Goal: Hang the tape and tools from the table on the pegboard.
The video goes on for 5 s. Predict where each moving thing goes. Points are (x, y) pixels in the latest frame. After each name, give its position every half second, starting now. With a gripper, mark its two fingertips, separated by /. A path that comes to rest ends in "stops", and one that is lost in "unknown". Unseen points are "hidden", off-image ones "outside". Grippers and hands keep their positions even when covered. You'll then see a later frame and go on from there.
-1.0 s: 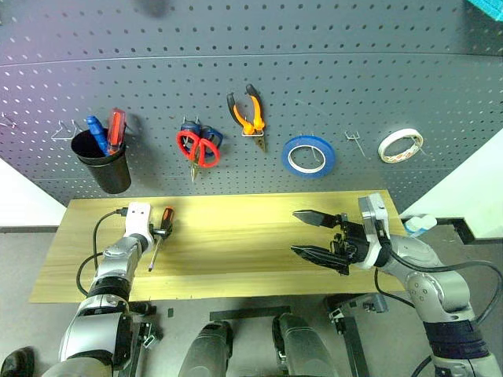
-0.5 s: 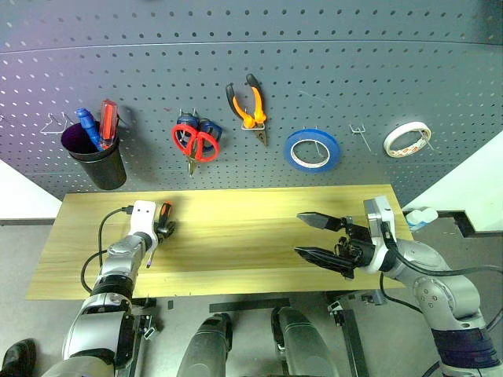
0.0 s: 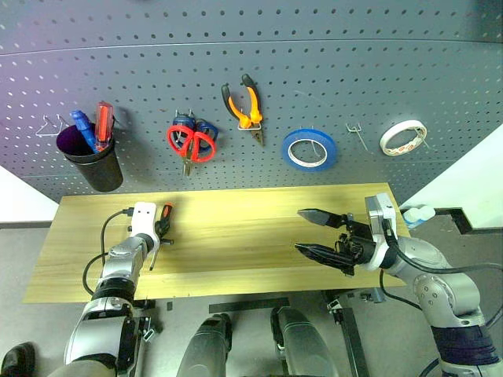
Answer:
orange and black screwdriver: (162, 231) (165, 240) (165, 229) (149, 201) (116, 156) (102, 132) (104, 129) (105, 126) (108, 147) (116, 157) (127, 156)
left gripper: (159, 221)/(169, 223) (162, 232)/(173, 234) (163, 220)/(174, 223) (144, 194)/(158, 197) (107, 153)/(124, 156) (92, 130)/(109, 132) (94, 126)/(110, 128) (96, 122)/(112, 123) (86, 129)/(117, 132) (73, 115)/(122, 120) (129, 126)/(173, 143)
right gripper: (295, 245)/(297, 212) (300, 241)/(301, 208) (304, 236)/(304, 204) (315, 227)/(309, 198) (321, 222)/(312, 193) (320, 223)/(311, 195) (320, 226)/(312, 199) stops

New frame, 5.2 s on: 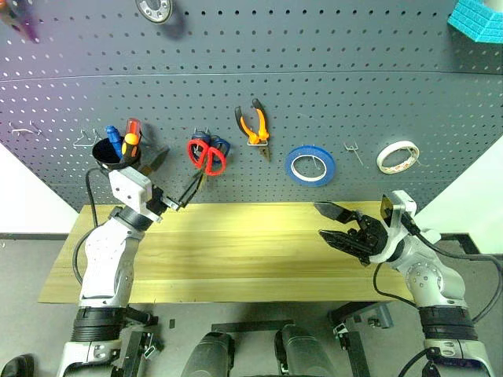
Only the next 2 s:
left gripper: (167, 148)/(204, 170) (182, 210)/(208, 224) (169, 224)/(197, 232) (149, 231)/(181, 235) (127, 246)/(160, 246)
right gripper: (318, 231)/(314, 203) (296, 235)/(309, 215) (303, 224)/(325, 218) (325, 240)/(355, 238) (340, 242)/(372, 240)

